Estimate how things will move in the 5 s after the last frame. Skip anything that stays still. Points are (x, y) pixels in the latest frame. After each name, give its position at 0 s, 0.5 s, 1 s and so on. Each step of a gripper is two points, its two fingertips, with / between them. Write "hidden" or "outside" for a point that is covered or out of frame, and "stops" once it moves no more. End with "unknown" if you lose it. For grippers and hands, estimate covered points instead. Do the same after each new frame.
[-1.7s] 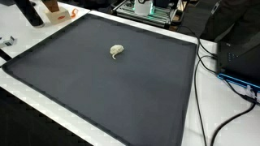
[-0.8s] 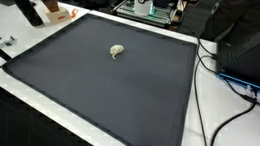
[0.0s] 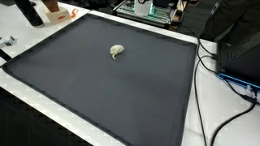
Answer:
gripper: (88, 7)/(101, 4) (90, 21)/(98, 18) (95, 29)/(99, 28) (99, 34)/(100, 36) (101, 37)/(99, 42) (101, 39)/(99, 48) (101, 40)/(101, 51) (100, 39)/(103, 52) (100, 42)/(108, 56) (102, 43)/(113, 57) (105, 45)/(118, 58)

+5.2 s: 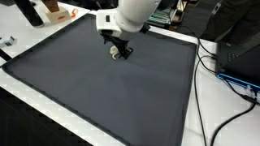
gripper: (106, 44)/(119, 57) (108, 39)/(122, 51) (109, 33)/(126, 43) (111, 25)/(130, 28) (105, 11)/(124, 12) (105, 10)/(124, 11) (106, 35)/(119, 41) (111, 44)/(118, 53) (115, 46)/(120, 54) (118, 49)/(119, 52) (118, 50)/(119, 51)

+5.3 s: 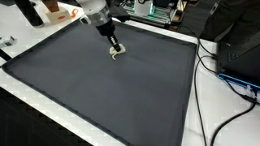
gripper: (118, 49)/(119, 51) (118, 49)/(119, 50) (116, 45)/(120, 52) (115, 41)/(123, 50) (110, 35)/(122, 40) (107, 33)/(118, 32) (106, 35)/(113, 30) (110, 37)/(113, 32) (111, 39)/(110, 37) (110, 40)/(106, 41) (108, 43)/(102, 47)

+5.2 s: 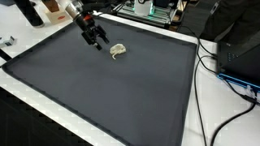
gripper: (108, 43)/(102, 49) (109, 44)/(104, 53) (107, 44)/(105, 55) (107, 41)/(109, 54) (107, 40)/(113, 55) (108, 41)/(117, 56) (110, 43)/(120, 57) (111, 44)/(122, 58) (113, 44)/(125, 56) (112, 40)/(126, 52) (110, 37)/(125, 46)

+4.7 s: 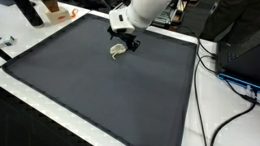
gripper: (112, 39)/(126, 50) (110, 36)/(126, 44) (107, 33)/(125, 36) (102, 24)/(122, 24) (100, 18)/(121, 14) (100, 17)/(121, 13) (99, 34)/(119, 31) (104, 46)/(121, 43) (109, 50)/(125, 46) (112, 51)/(124, 48) (115, 51)/(119, 50)

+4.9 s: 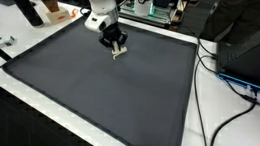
gripper: (115, 51)/(119, 50) (116, 51)/(118, 50) (116, 51)/(118, 50) (113, 51)/(122, 49) (109, 51)/(125, 47) (108, 49)/(124, 46) (106, 39)/(124, 35) (106, 28)/(124, 22) (105, 27)/(120, 20) (110, 32)/(121, 24) (111, 38)/(121, 31)

